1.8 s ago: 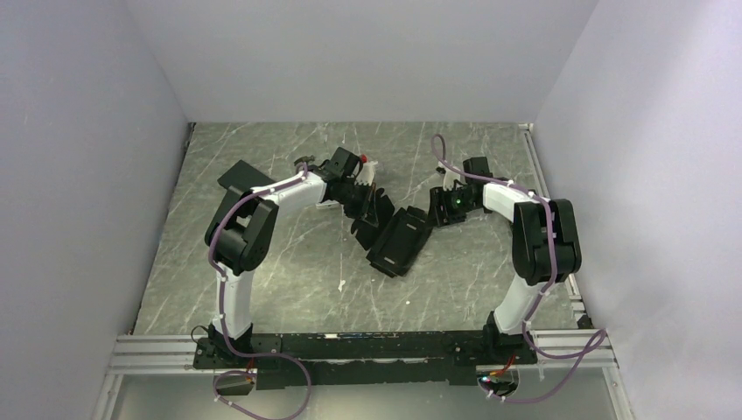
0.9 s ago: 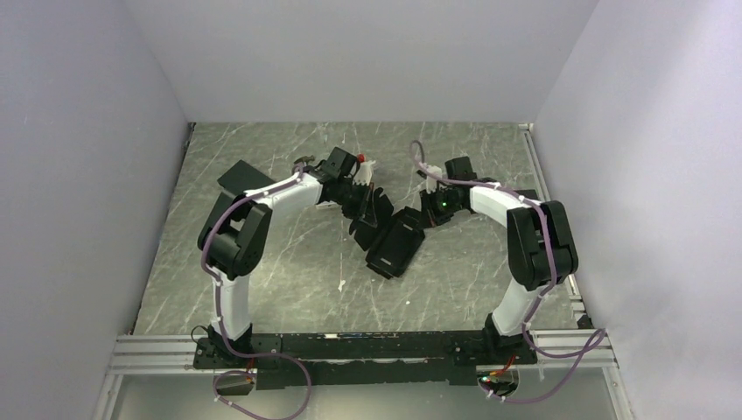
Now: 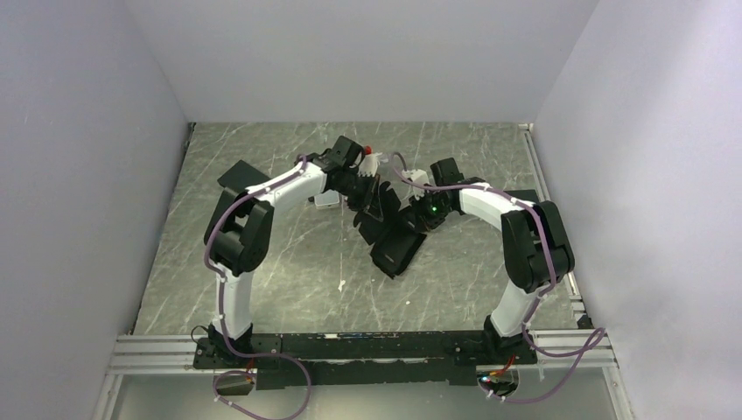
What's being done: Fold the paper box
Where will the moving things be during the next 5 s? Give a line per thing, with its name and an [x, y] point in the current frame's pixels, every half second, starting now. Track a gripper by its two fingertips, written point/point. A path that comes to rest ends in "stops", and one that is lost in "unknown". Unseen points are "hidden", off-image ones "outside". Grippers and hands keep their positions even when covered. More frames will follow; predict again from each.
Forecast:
black paper box: [391, 232] [391, 236] [392, 235] [392, 234] [393, 233] [396, 233] [398, 232] [404, 222] [393, 169] [392, 152] [399, 152]
robot's left gripper: [383, 220]/[383, 220] [382, 225]/[382, 225] [383, 226]/[383, 226] [386, 223]/[386, 223] [389, 223]/[389, 223] [391, 223]/[391, 223] [389, 223]/[389, 223] [391, 216]/[391, 216] [371, 164]/[371, 164] [371, 154]/[371, 154] [382, 160]/[382, 160]
robot's right gripper: [416, 230]/[416, 230] [415, 230]/[415, 230] [413, 230]/[413, 230] [412, 226]/[412, 226] [411, 223]/[411, 223] [412, 222]/[412, 222] [412, 222]/[413, 222] [405, 192]/[414, 183] [430, 183]/[439, 165] [434, 171]/[440, 158] [423, 161]/[422, 149]

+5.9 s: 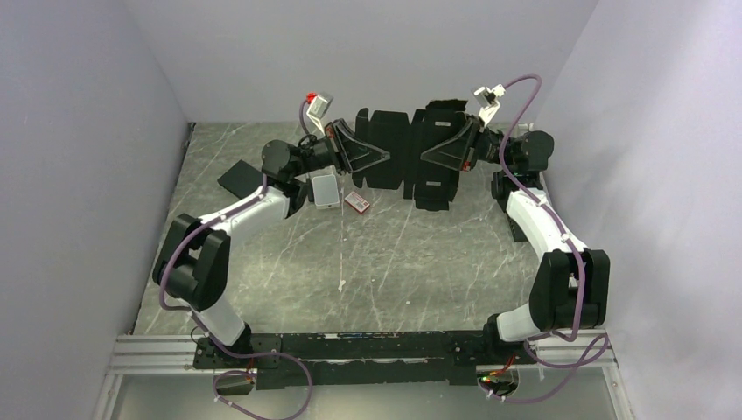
black paper box: [410, 153] [416, 151] [411, 155] [402, 159] [393, 178] [386, 215] [386, 217] [386, 217] [385, 213] [387, 216] [392, 218]
robot's left gripper: [390, 154]/[390, 154] [398, 151]/[398, 151] [408, 154]/[408, 154] [391, 151]/[391, 151] [373, 170]/[373, 170] [370, 215]/[370, 215] [372, 213]/[372, 213] [371, 213]/[371, 213] [374, 207]/[374, 207] [378, 212]/[378, 212] [382, 217]/[382, 217]
robot's right gripper: [421, 155]/[420, 153] [423, 151]/[423, 149] [420, 152]/[420, 150] [426, 163]/[430, 149] [450, 170]/[460, 159] [433, 196]/[442, 187] [424, 213]/[434, 212] [414, 217]/[418, 216] [412, 206]/[412, 206] [414, 210]/[414, 210] [411, 215]/[422, 212]

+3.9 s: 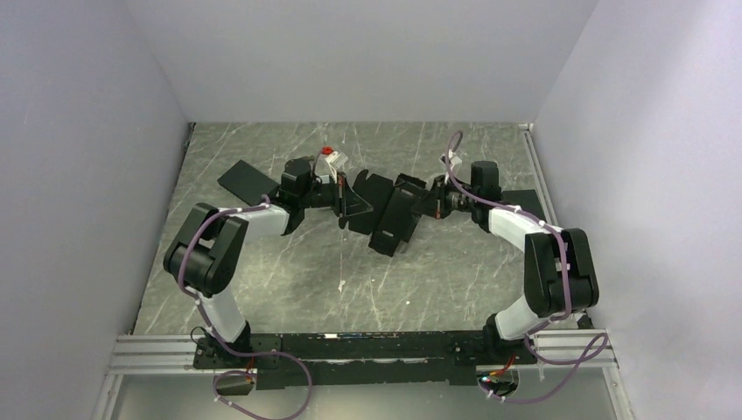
robot's right gripper: [412, 208]/[412, 208] [414, 208]/[414, 208] [411, 215]/[421, 211] [423, 216]/[432, 215] [425, 218]/[425, 218] [420, 211]/[420, 211] [412, 211]/[413, 211] [406, 211]/[408, 211] [402, 214]/[403, 214] [400, 215]/[401, 215] [395, 215]/[397, 215]

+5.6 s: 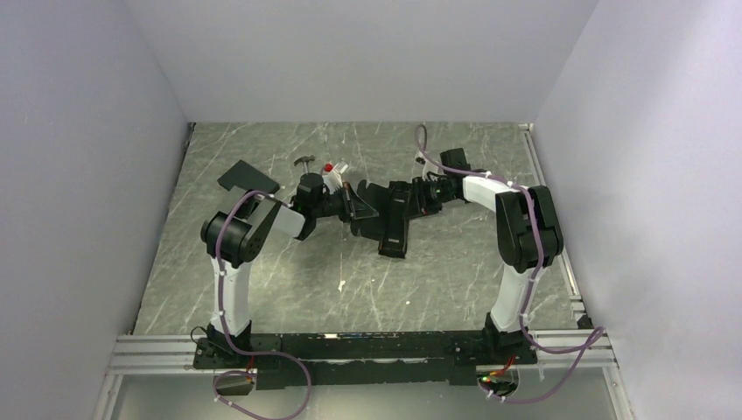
robot's right gripper: [403, 217]/[407, 216] [414, 218]/[418, 218] [444, 188]/[444, 188] [428, 195]/[428, 195] [434, 195]/[434, 195] [433, 203]/[433, 203] [419, 207]/[419, 207] [427, 203]/[427, 203] [428, 196]/[433, 190] [422, 210]/[424, 207] [420, 207]/[420, 207]

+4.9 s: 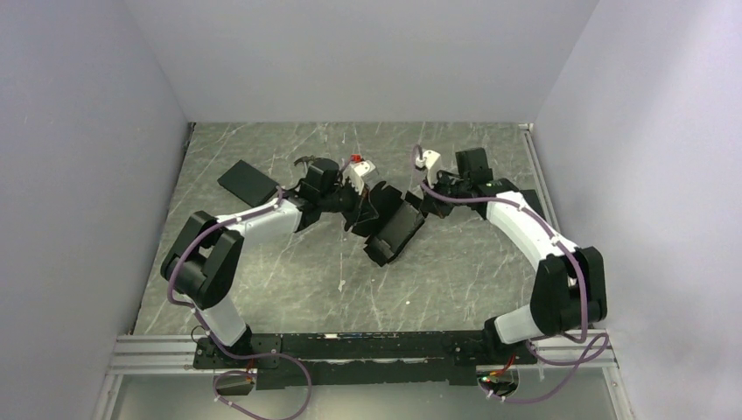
black paper box: [388, 223] [387, 230] [385, 234] [384, 235] [385, 236] [385, 237] stops
robot's left gripper: [378, 215]/[378, 215] [380, 220]/[380, 220] [377, 224]/[377, 224] [375, 226]/[375, 226] [376, 226]/[376, 226] stops
robot's right gripper: [420, 207]/[421, 207] [419, 213]/[419, 213] [411, 222]/[414, 218] [406, 229]/[411, 222] [404, 230]/[410, 223] [400, 229]/[408, 222] [401, 222]/[407, 221] [404, 220]/[407, 221] [403, 225]/[409, 225] [401, 228]/[407, 227] [402, 231]/[407, 229]

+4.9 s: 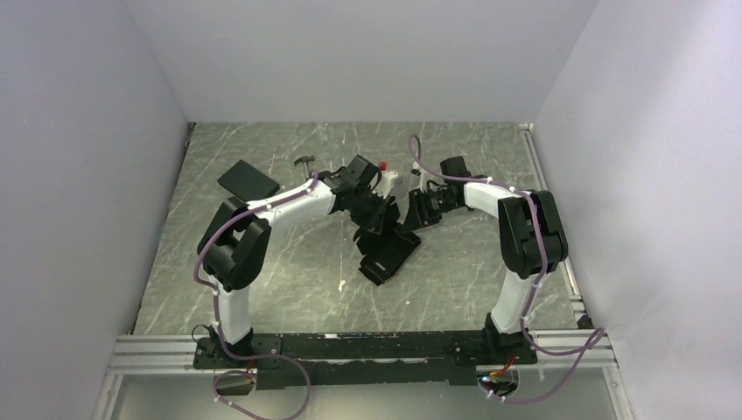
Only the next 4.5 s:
robot's left gripper: [379, 231]/[379, 231] [379, 232]/[379, 232] [381, 233]/[381, 233] [383, 234]/[383, 234] [382, 235]/[382, 235] [380, 230]/[383, 230] [368, 216]/[382, 216] [349, 230]/[367, 234] [360, 231]/[375, 237] [371, 227]/[372, 228]

